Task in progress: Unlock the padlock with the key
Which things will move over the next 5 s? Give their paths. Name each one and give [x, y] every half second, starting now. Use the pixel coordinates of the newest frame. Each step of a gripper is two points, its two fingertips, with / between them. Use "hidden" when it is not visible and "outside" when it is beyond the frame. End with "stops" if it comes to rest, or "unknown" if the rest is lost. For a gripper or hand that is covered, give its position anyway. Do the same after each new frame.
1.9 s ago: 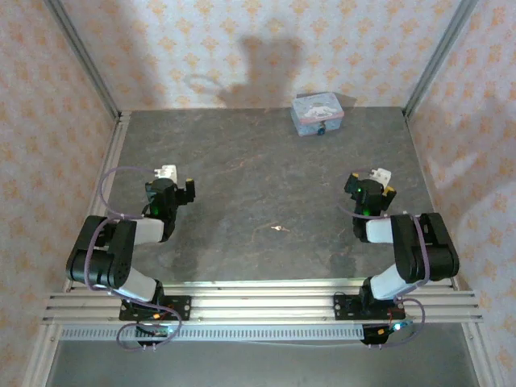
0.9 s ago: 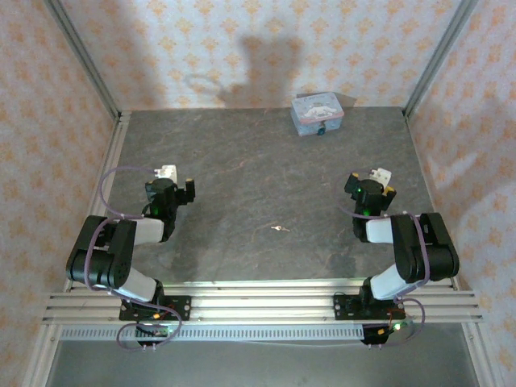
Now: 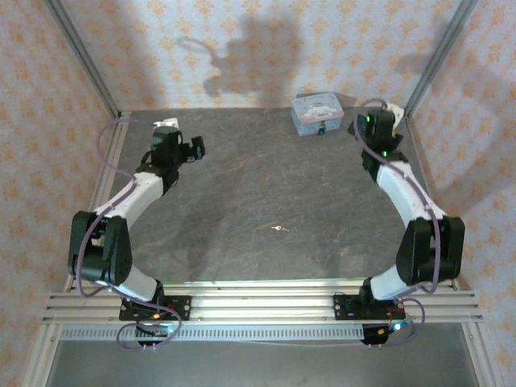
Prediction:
light blue tin box: [317, 114] [317, 114] [317, 114] [307, 119] [280, 135] [255, 146] [230, 157] [225, 160] stops
small teal padlock: [321, 130] [321, 130] [321, 130] [310, 136] [289, 152] [264, 163] [240, 175] [235, 177] stops
robot's left gripper: [168, 146]/[196, 141] [219, 135]/[243, 129] [225, 144]/[248, 136] [223, 153]/[247, 146] [218, 151]/[242, 144] [188, 171]/[211, 159] [185, 172]/[208, 162] [205, 198]/[228, 197] [198, 213]/[220, 212] [196, 218]/[218, 216] [194, 220]/[217, 218]
robot's right gripper: [362, 121]/[388, 134] [335, 96]/[355, 112] [324, 112]/[337, 124] [312, 123]/[319, 129] [273, 143]/[281, 149] [228, 166]/[237, 170] [226, 151]/[243, 160] [273, 205]/[285, 205] [275, 226]/[281, 216] [282, 225]/[285, 220] [280, 228]/[282, 222]

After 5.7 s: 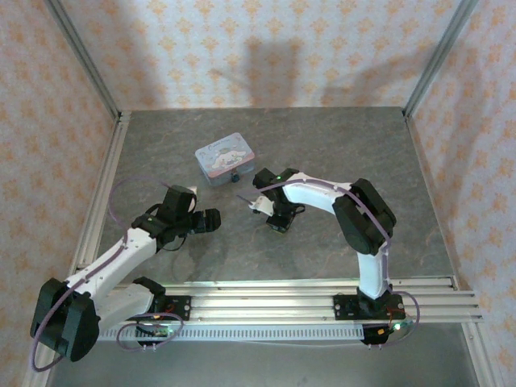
small silver keys: [279, 228] [278, 229] [277, 229] hidden hidden hidden hidden hidden [248, 177] [256, 185] [254, 185]
robot's left gripper: [194, 220]/[216, 218] [192, 219]/[215, 216] [195, 216]/[215, 214] [203, 218]/[213, 208] [238, 198]/[243, 189] [246, 195]/[248, 191] [247, 192]/[247, 191] [235, 177]/[236, 177] [249, 166]/[249, 166] [257, 181]/[257, 181] [257, 178]/[257, 179]
robot's right gripper: [281, 229]/[283, 224] [283, 229]/[283, 229] [278, 225]/[279, 225] [273, 207]/[273, 207] [258, 202]/[258, 202] [257, 201]/[257, 200] [256, 201]/[256, 201] [247, 211]/[257, 200] [257, 187]/[267, 181] [253, 194]/[258, 189] [254, 191]/[254, 191]

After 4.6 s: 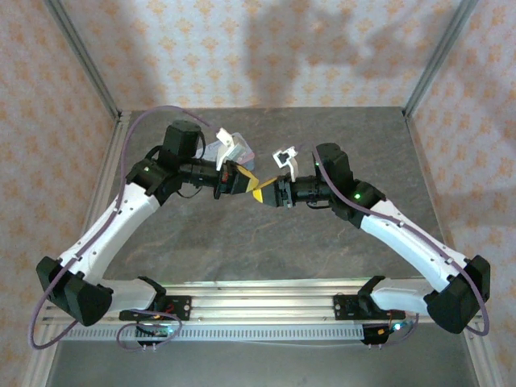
small silver keys: [257, 186] [253, 183] [249, 176] [246, 171] [247, 173] [246, 176] [246, 183] [247, 189] [247, 186] [248, 184] [250, 179]
robot's left gripper: [257, 181]/[257, 182] [254, 172]/[258, 178] [243, 172]/[247, 173] [242, 165]/[244, 166] [248, 166]/[249, 166] [249, 167]/[249, 167] [249, 169]/[249, 169] [253, 175]/[253, 175] [254, 176]/[254, 176] [254, 174]/[254, 174] [242, 168]/[246, 171]
robot's right gripper: [254, 194]/[257, 191] [253, 190]/[253, 189] [252, 178]/[252, 178] [250, 174]/[250, 174] [248, 176]/[248, 176] [245, 179]/[245, 179] [254, 184]/[259, 181] [251, 188]/[254, 185] [248, 186]/[250, 185] [247, 185]/[247, 185] [253, 180]/[253, 180]

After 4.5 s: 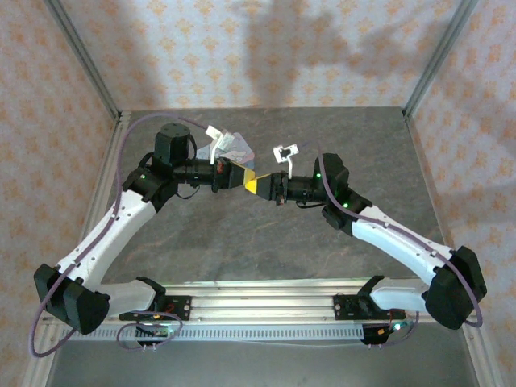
small silver keys: [248, 184] [250, 179] [252, 173] [251, 174] [250, 176] [248, 181] [246, 187] [245, 192] [246, 192] [247, 190] [247, 188]
robot's left gripper: [254, 174]/[254, 174] [242, 168]/[246, 170] [244, 170]/[246, 171] [247, 172]/[248, 172] [248, 173]/[249, 173] [249, 171]/[251, 172] [250, 177]/[252, 178] [249, 182]/[249, 182] [250, 183]/[250, 183] [251, 181]/[251, 181] [252, 179]/[252, 179]

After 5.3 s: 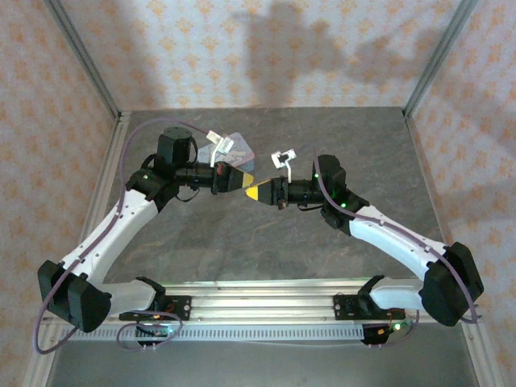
small silver keys: [247, 188] [249, 179] [248, 177] [248, 177] [248, 178] [249, 180] [249, 181] [250, 181] [250, 188] [251, 192] [251, 195]
robot's left gripper: [252, 179]/[252, 179] [238, 170]/[241, 171] [241, 174]/[243, 175] [245, 176]/[247, 177] [247, 177]/[247, 177] [247, 180]/[247, 180] [248, 181]/[248, 181] [248, 180]/[248, 180] [250, 181]/[250, 181] [250, 188]/[250, 188] [251, 190]/[251, 190]
robot's right gripper: [248, 192]/[249, 192] [249, 186]/[249, 185] [248, 184]/[248, 184] [248, 184]/[248, 184] [248, 184]/[248, 184] [249, 187]/[249, 187] [248, 188]/[249, 188] [249, 187]/[249, 187] [252, 186]/[256, 186] [256, 177]/[259, 175] [253, 186]/[257, 185]

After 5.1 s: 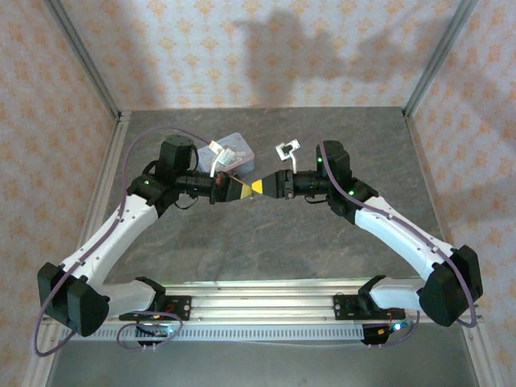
light blue tin box: [225, 160] [225, 160] [225, 160] [225, 160] [225, 160] [225, 160] [225, 160] [225, 160] [225, 160] [229, 161] [235, 162]
small silver keys: [252, 195] [251, 190] [251, 185] [251, 181] [251, 183] [250, 184] [249, 181] [240, 181] hidden hidden hidden
robot's left gripper: [251, 190]/[251, 190] [251, 190]/[251, 190] [234, 179]/[241, 180] [244, 176]/[249, 176] [248, 177]/[251, 178] [248, 181]/[250, 181] [250, 182]/[250, 182] [230, 186]/[230, 186] [187, 186]/[187, 186] [197, 175]/[197, 175] [218, 177]/[218, 177]
robot's right gripper: [253, 186]/[256, 185] [253, 187]/[254, 187] [258, 180]/[258, 179] [255, 174]/[255, 174] [254, 174]/[254, 174] [254, 173]/[254, 173] [254, 174]/[254, 174] [260, 163]/[272, 165] [240, 149]/[256, 152] [242, 154]/[255, 154] [261, 169]/[273, 170]

